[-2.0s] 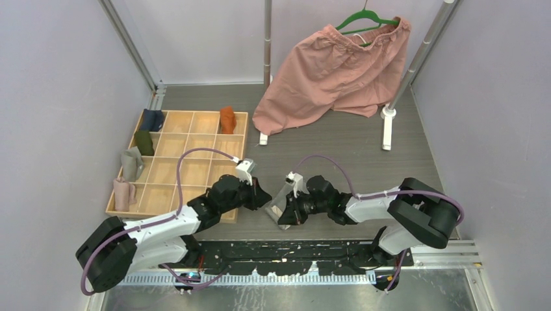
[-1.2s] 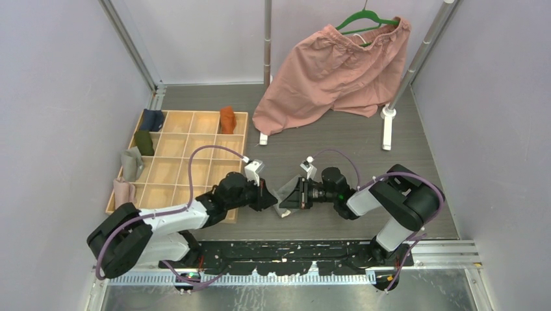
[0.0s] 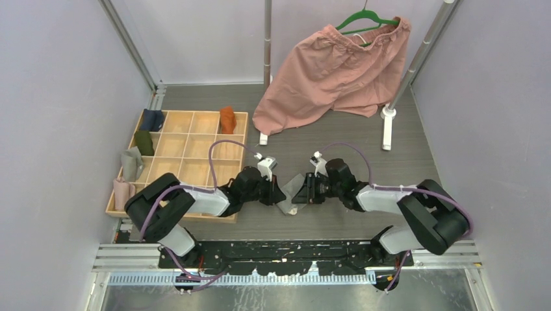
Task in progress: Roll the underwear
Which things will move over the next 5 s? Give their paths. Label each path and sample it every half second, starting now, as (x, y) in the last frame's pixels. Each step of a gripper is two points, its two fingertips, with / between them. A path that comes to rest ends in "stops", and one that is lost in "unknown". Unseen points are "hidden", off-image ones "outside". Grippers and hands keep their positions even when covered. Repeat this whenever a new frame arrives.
robot's right gripper: (292, 200)/(295, 200) (301, 197)/(310, 196) (290, 214)/(302, 213) (286, 211)/(297, 212) (290, 203)/(297, 205) (297, 202)/(308, 204) (291, 216)/(303, 217) (289, 217)/(301, 219) (291, 213)/(297, 214) (295, 213)/(295, 213) (297, 211)/(297, 211)

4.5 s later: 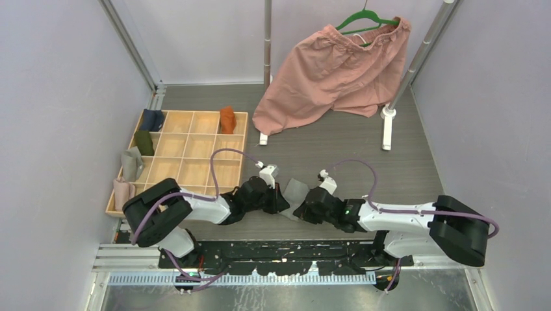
robot's right gripper: (296, 213)/(296, 213) (296, 210)/(296, 211) (294, 210)/(296, 211) (304, 213)/(310, 215) (303, 205)/(306, 206) (304, 206)/(306, 206) (302, 194)/(314, 193) (292, 211)/(298, 197) (291, 221)/(292, 207) (294, 213)/(294, 208) (293, 211)/(293, 210)

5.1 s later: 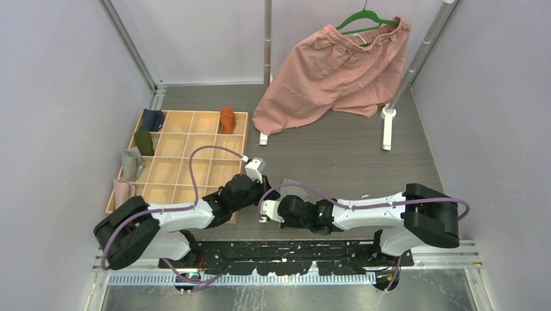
grey underwear: (293, 198) (280, 209) (277, 213) (280, 213) (284, 213) (290, 213) (297, 212) (300, 212) (304, 213) stops
robot's left gripper: (279, 194)/(279, 194) (265, 195)/(266, 195) (264, 198)/(264, 198) (269, 204)/(269, 204) (277, 207)/(277, 207) (283, 209)/(283, 209) (289, 215)/(289, 215) (296, 208)/(296, 208) (303, 211)/(303, 211) stops
robot's right gripper: (291, 214)/(291, 213) (277, 222)/(277, 221) (273, 222)/(273, 222) (274, 217)/(274, 217) (278, 218)/(279, 218) (287, 218)/(288, 218) (296, 216)/(298, 216) (299, 215)/(301, 215) (304, 216)/(313, 217) (308, 207)/(326, 209) (303, 210)/(317, 211)

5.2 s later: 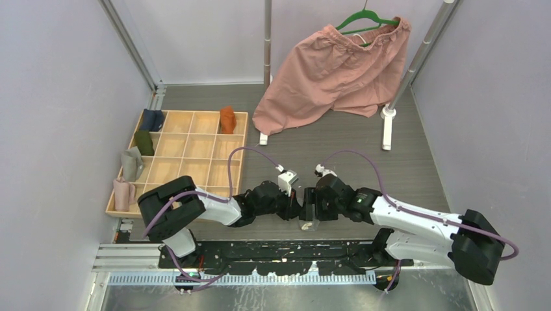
grey underwear: (307, 212) (304, 212) (299, 214) (292, 216) (285, 219) (280, 217) (279, 214) (281, 212) (282, 211) (283, 208) (283, 206)
robot's left gripper: (304, 211)/(304, 211) (303, 210)/(303, 210) (284, 203)/(284, 203) (271, 210)/(271, 210) (276, 210)/(276, 210) (275, 209)/(275, 209) (275, 216)/(275, 216) (278, 211)/(278, 211) stops
robot's right gripper: (300, 217)/(315, 217) (304, 219)/(307, 219) (291, 220)/(293, 218) (285, 223)/(286, 221) (291, 225)/(292, 222) (284, 224)/(285, 222) (281, 221)/(282, 219) (282, 219)/(286, 213) (280, 214)/(287, 203) (284, 223)/(286, 208) (286, 219)/(287, 208)

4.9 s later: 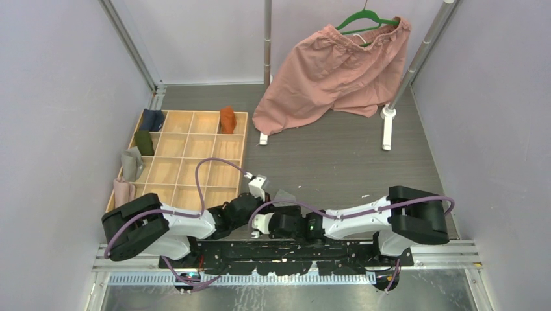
robot's left gripper: (280, 211)/(280, 211) (273, 206)/(273, 206) (259, 198)/(259, 198) (264, 204)/(264, 204) (272, 207)/(272, 207) (282, 207)/(282, 207) (284, 209)/(284, 209) stops
robot's right gripper: (286, 220)/(286, 207) (283, 213)/(284, 212) (280, 220)/(281, 218) (280, 219)/(281, 217) (281, 218)/(282, 217) (285, 217)/(286, 216) (288, 215)/(290, 215) (288, 216)/(296, 214) (296, 201)/(312, 199) (289, 198)/(304, 200) (284, 204)/(295, 206)

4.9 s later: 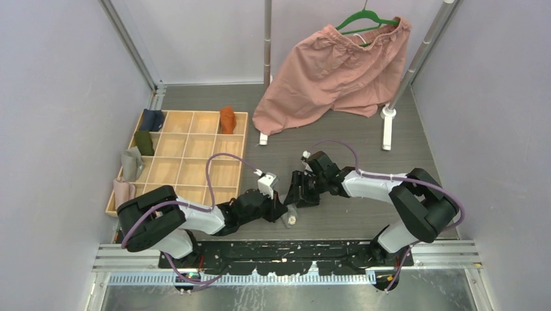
grey underwear: (289, 212) (289, 212) (291, 211) (295, 203) (299, 195) (304, 190) (310, 180) (278, 154) (247, 139) (238, 139) (238, 142)
wooden compartment tray: (181, 164) (181, 164) (181, 164) (181, 164) (181, 164) (188, 166) (202, 170) (207, 171) stops
navy rolled cloth: (152, 120) (152, 120) (152, 120) (152, 120) (152, 120) (152, 124) (157, 133) stops
olive rolled cloth: (144, 143) (144, 143) (144, 143) (144, 143) (144, 143) (147, 147) (154, 156) stops
light grey rolled cloth: (132, 163) (132, 163) (132, 163) (132, 163) (132, 163) (135, 168) (148, 179) (152, 182) stops
pink rolled cloth: (123, 194) (123, 194) (123, 194) (123, 194) (123, 194) (129, 199) hidden hidden hidden (151, 215) (151, 215)
robot's left gripper: (287, 208)/(287, 209) (288, 209)/(288, 209) (288, 209)/(288, 209) (278, 194)/(281, 195) (234, 199)/(249, 199) (241, 209)/(258, 211) (273, 201)/(289, 205) (222, 182)/(240, 181) (203, 184)/(222, 182) (200, 184)/(219, 182) (198, 185)/(217, 183)
robot's right gripper: (284, 204)/(296, 206) (287, 205)/(292, 207) (286, 206)/(289, 207) (293, 205)/(294, 205) (301, 190)/(303, 191) (306, 185)/(307, 186) (314, 181)/(316, 181) (285, 147)/(287, 147) (247, 133)/(248, 133) (238, 135)/(240, 135) (240, 140)/(241, 140)

